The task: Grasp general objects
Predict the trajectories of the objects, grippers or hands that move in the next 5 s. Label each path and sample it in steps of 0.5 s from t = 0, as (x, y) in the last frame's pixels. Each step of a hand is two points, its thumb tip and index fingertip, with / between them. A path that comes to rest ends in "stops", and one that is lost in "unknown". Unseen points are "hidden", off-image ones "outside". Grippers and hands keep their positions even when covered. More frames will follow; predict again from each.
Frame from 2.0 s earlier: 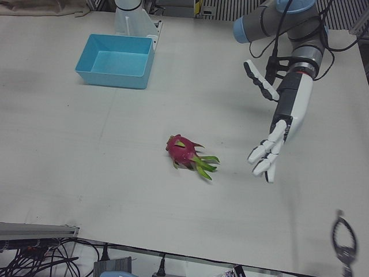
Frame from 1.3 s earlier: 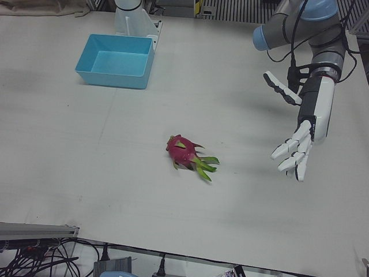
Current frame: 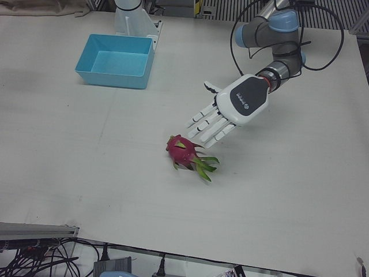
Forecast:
pink dragon fruit: (189, 155) (189, 155) (189, 155) (189, 155) (189, 155) (189, 155) (189, 155) (189, 155) (191, 153) (194, 152) (196, 149)
five-fingered robot hand: (205, 84)/(187, 126) (188, 89)/(168, 131) (179, 102)/(159, 145) (177, 112)/(157, 155) (176, 117)/(156, 158) (175, 122)/(154, 161) (178, 125)/(157, 163) (179, 127)/(159, 164) (178, 130)/(165, 162) (177, 133)/(171, 160) (177, 135)/(177, 157)

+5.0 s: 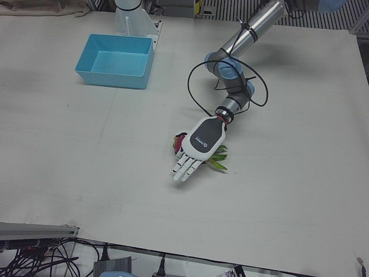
pink dragon fruit: (197, 150) (194, 141) (192, 132) (187, 119) (182, 106) (170, 80) (157, 58) (144, 45) (138, 36) (128, 25) (113, 15)
five-fingered robot hand: (176, 136)/(177, 158) (177, 121)/(175, 147) (179, 107)/(172, 137) (178, 89)/(168, 124) (176, 72)/(163, 111) (173, 46)/(151, 83) (167, 26)/(138, 58) (156, 16)/(128, 41) (151, 9)/(123, 31) (140, 3)/(111, 19) (125, 0)/(95, 7)

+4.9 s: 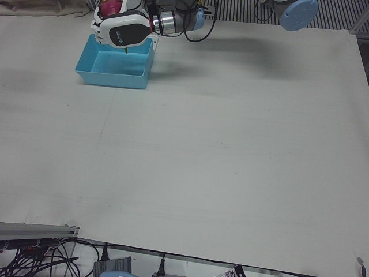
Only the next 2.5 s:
pink dragon fruit: (115, 16) (109, 11) (104, 11) (106, 27) (107, 44) (108, 56)
five-fingered robot hand: (127, 0)/(97, 9) (120, 0)/(91, 4) (113, 0)/(84, 2) (106, 0)/(75, 4) (99, 0)/(65, 7) (94, 0)/(57, 9)

